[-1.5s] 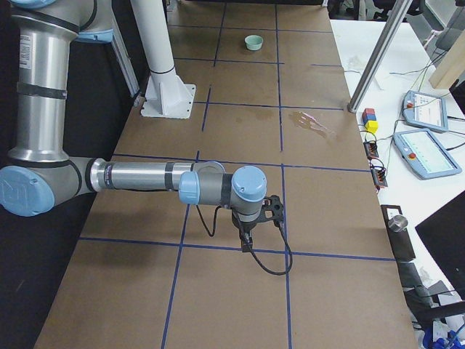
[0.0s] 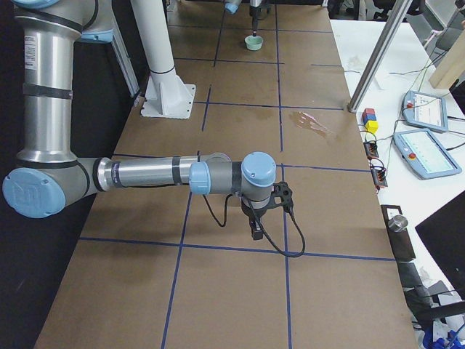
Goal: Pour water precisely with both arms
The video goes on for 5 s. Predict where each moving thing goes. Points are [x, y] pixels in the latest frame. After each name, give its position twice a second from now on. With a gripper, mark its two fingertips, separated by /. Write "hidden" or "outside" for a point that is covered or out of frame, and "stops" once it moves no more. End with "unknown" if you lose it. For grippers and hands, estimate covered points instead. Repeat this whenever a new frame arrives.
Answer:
pale green bowl: [254, 42] [254, 43] [256, 44] [261, 48] [266, 61] [256, 86] [256, 92] [256, 97] [256, 101] stops
robot's left gripper: [256, 34]/[256, 40] [254, 41]/[254, 45] [254, 44]/[254, 45] [263, 46]/[263, 47] [266, 62]/[266, 62] [256, 84]/[256, 85] [255, 96]/[255, 97] [257, 99]/[257, 100] [262, 77]/[262, 83] [264, 58]/[263, 65] [264, 56]/[262, 63]
robot's right gripper: [250, 210]/[255, 235] [250, 210]/[255, 235] [250, 210]/[255, 235] [251, 209]/[256, 233] [253, 207]/[259, 231] [254, 203]/[261, 227] [256, 200]/[264, 224] [256, 200]/[264, 224] [257, 195]/[264, 218] [259, 166]/[263, 189] [253, 145]/[255, 164]

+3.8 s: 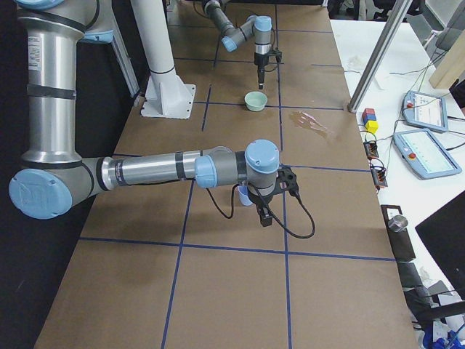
robot's left gripper: [260, 87]/[261, 92] [264, 63]/[264, 69] [264, 56]/[262, 63] stops
robot's right gripper: [256, 198]/[264, 222] [260, 178]/[264, 201] [255, 149]/[258, 169] [246, 148]/[248, 167] [243, 165]/[245, 183] [239, 176]/[242, 194] [238, 185]/[241, 203] [243, 189]/[246, 207] [246, 190]/[249, 208] [249, 188]/[252, 206] [250, 188]/[253, 205]

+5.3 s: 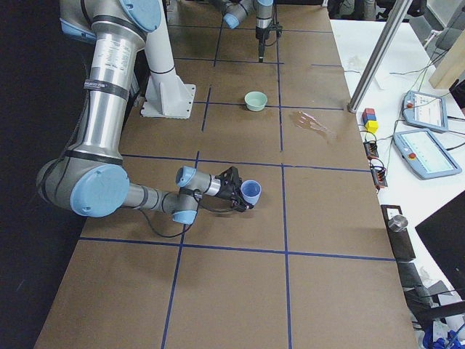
light blue cup: [251, 193] [252, 185] [253, 178] [259, 159] [268, 135] [272, 115] [268, 103] [266, 98] [265, 97] stops
robot's right gripper: [251, 189]/[253, 207] [253, 190]/[255, 204] [254, 181]/[258, 195] [258, 163]/[265, 173] [268, 139]/[275, 147] [275, 115]/[282, 121] [270, 104]/[276, 107] [264, 106]/[270, 107] [265, 106]/[271, 105] [264, 105]/[270, 99] [264, 103]/[270, 96]

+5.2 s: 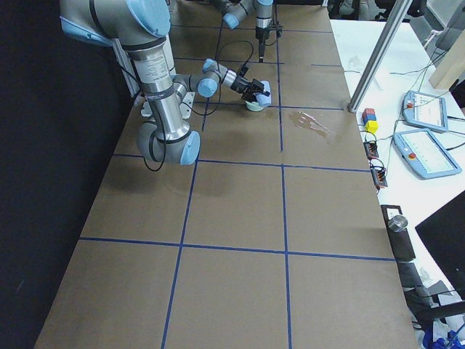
light blue cup: [263, 94] [263, 94] [263, 94] [263, 94] [263, 94] [263, 92] [262, 89] [261, 85] [262, 103] [265, 131] [267, 159]
robot's right gripper: [264, 103]/[270, 96] [264, 103]/[270, 96] [264, 103]/[270, 96] [264, 103]/[270, 96] [264, 103]/[270, 96] [264, 99]/[270, 94] [263, 92]/[268, 93] [260, 87]/[265, 92] [264, 101]/[267, 109] [265, 129]/[268, 140] [268, 160]/[271, 172]

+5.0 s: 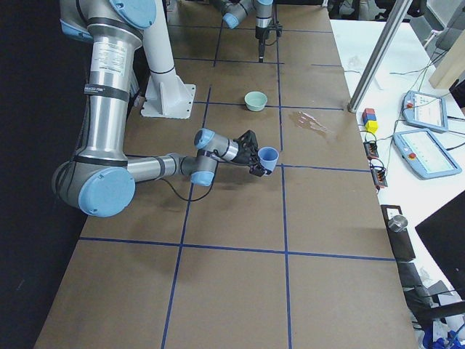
light blue cup: [267, 159] [267, 176] [266, 185] [266, 188] stops
robot's right gripper: [268, 160]/[271, 172] [267, 179]/[270, 192] [266, 185]/[270, 198] [266, 188]/[269, 201] [266, 188]/[269, 201] [264, 186]/[268, 202] [263, 185]/[267, 202] [254, 186]/[258, 204] [241, 189]/[246, 208] [239, 198]/[245, 218] [251, 213]/[257, 235]

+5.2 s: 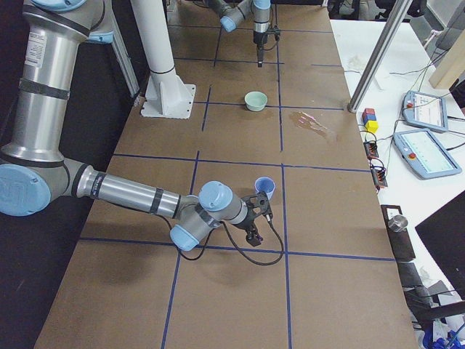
pale green bowl: [256, 101] [256, 101] [256, 101] [256, 101] [255, 101] [255, 101] [261, 90] [271, 74] [266, 59] [261, 43] [257, 33]
robot's left gripper: [260, 64]/[260, 71] [260, 70]/[261, 78] [259, 84]/[261, 91] [255, 91]/[257, 99] [255, 96]/[256, 102] [254, 100]/[254, 101] [259, 96]/[259, 96] [270, 75]/[270, 75] [273, 47]/[273, 47] [263, 35]/[263, 35] [258, 35]/[258, 35]
robot's right gripper: [255, 217]/[261, 240] [260, 217]/[265, 242] [253, 211]/[255, 236] stops

